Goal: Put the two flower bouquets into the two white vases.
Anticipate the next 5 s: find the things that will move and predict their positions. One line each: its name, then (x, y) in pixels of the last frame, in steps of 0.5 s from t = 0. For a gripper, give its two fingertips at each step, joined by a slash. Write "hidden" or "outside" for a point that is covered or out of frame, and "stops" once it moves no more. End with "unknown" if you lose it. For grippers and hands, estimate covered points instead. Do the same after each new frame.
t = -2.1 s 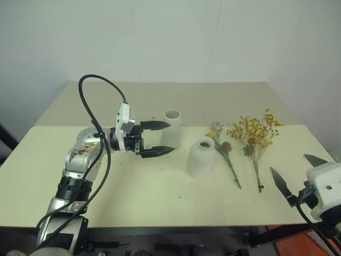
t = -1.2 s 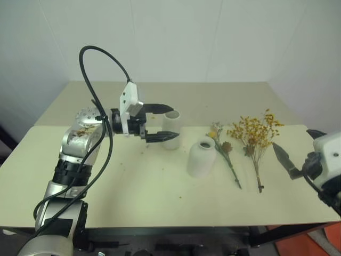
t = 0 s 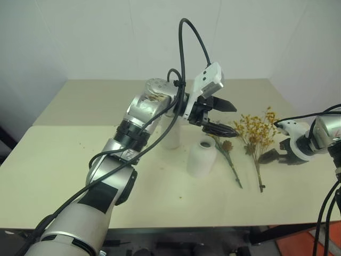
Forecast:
yellow dried flower bouquet: (256, 143) (255, 143) (254, 143) (258, 117) (252, 46) (219, 30) (183, 36) (173, 49) (165, 76) (165, 89) (162, 89)
left gripper: (237, 110)/(239, 134) (234, 111)/(237, 135) (231, 111)/(233, 135) (206, 106)/(211, 129) (173, 93)/(183, 112) (148, 99)/(162, 115) (144, 105)/(159, 121) (144, 107)/(160, 122) (147, 107)/(162, 123) (153, 110)/(166, 129) (169, 123)/(177, 146)
right gripper: (258, 162)/(263, 157) (256, 165)/(260, 161) (253, 167)/(256, 162) (250, 144)/(252, 141) (228, 89)/(231, 87) (189, 67)/(192, 66) (157, 74)/(160, 73) (157, 85)/(162, 83) (154, 101)/(165, 94) (160, 107)/(179, 93) (191, 116)/(208, 102)

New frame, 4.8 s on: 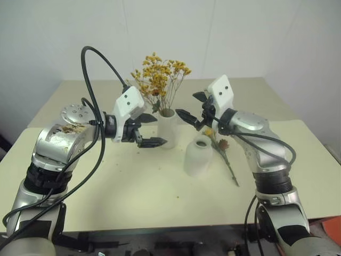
mixed bouquet with pine cone: (221, 148) (224, 149) (224, 149) (224, 149) (221, 150) (221, 150) (221, 150) (245, 116) (247, 85) (229, 70) (218, 61)
left gripper: (158, 120)/(167, 141) (185, 127)/(190, 152) (204, 124)/(209, 149) (209, 126)/(213, 151) (208, 126)/(212, 150) (209, 125)/(212, 150) (208, 124)/(212, 149) (201, 125)/(205, 149) (193, 128)/(198, 150) (190, 129)/(195, 151) (187, 129)/(193, 151)
right gripper: (175, 110)/(192, 95) (213, 125)/(231, 113) (231, 156)/(239, 150) (222, 175)/(228, 169) (222, 175)/(226, 170) (220, 167)/(224, 162) (224, 159)/(227, 155) (244, 135)/(245, 130) (237, 116)/(239, 114) (216, 111)/(219, 109) (204, 108)/(208, 106)

